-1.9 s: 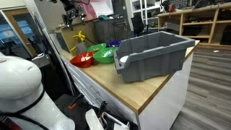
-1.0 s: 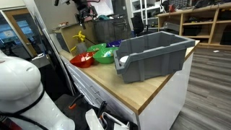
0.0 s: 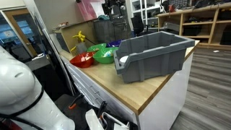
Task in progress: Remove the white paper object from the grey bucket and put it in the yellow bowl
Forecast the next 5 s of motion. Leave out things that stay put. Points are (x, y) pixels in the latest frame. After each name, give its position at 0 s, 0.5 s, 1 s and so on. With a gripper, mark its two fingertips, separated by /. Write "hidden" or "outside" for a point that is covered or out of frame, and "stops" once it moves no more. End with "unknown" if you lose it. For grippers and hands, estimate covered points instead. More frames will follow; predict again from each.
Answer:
gripper: (123, 15)/(113, 21) (140, 14)/(129, 19) (153, 23)/(142, 27) (161, 36)/(150, 38) (162, 42)/(151, 44) (161, 41)/(150, 43) (162, 41)/(152, 43) (170, 51)/(159, 51) (164, 57)/(154, 56) (170, 67)/(162, 65) (170, 63)/(168, 63)

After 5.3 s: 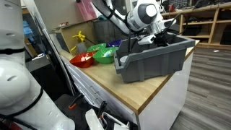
grey plastic bin: (152, 57) (152, 57) (152, 57) (152, 57) (151, 56) (150, 56) (150, 56) (149, 55) stops
gripper: (170, 61)/(170, 61) (165, 58)/(165, 58) (149, 42)/(149, 42) (146, 46)/(142, 46) (139, 52)/(133, 50) (139, 57)/(132, 55) (141, 58)/(132, 57) (138, 58)/(128, 56) (138, 61)/(128, 60) (135, 63)/(132, 63) (134, 64)/(134, 64)

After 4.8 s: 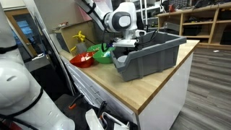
white crumpled paper: hidden hidden hidden hidden hidden hidden hidden (136, 47) (132, 39) (126, 28) (126, 24)
gripper: (134, 64)/(134, 64) (135, 59)/(135, 59) (136, 51)/(135, 51) (137, 58)/(130, 57) (139, 59)/(129, 58) (136, 59)/(132, 58) (137, 59)/(136, 58) (142, 51)/(140, 51) (136, 37)/(134, 37) (128, 26)/(127, 26) (130, 19)/(129, 20)

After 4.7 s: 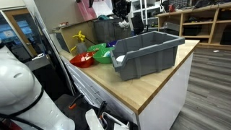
white crumpled paper: (124, 24) (127, 25) (131, 25) (134, 27) (134, 33) hidden hidden hidden hidden hidden hidden
gripper: (127, 23)/(126, 23) (133, 19)/(132, 20) (136, 23)/(134, 23) (137, 27)/(136, 27) (138, 32)/(136, 32) (135, 33)/(131, 33) (136, 28)/(129, 28) (143, 24)/(135, 26) (145, 29)/(136, 32) (144, 48)/(139, 48) (132, 60)/(132, 60)

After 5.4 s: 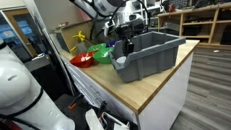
grey plastic bin: (146, 56) (144, 58) (145, 58) (145, 59) (147, 60) stops
white cup: (123, 64) (125, 66) (127, 67) (128, 68) (130, 68) stops
gripper: (130, 64)/(130, 64) (131, 64)/(131, 64) (145, 59)/(145, 59) (152, 55)/(151, 55) (156, 56)/(156, 56) (157, 56)/(157, 56) (152, 50)/(149, 50) (135, 41)/(129, 43) (121, 28)/(114, 33) (111, 31)/(105, 34) (104, 34)/(96, 35)

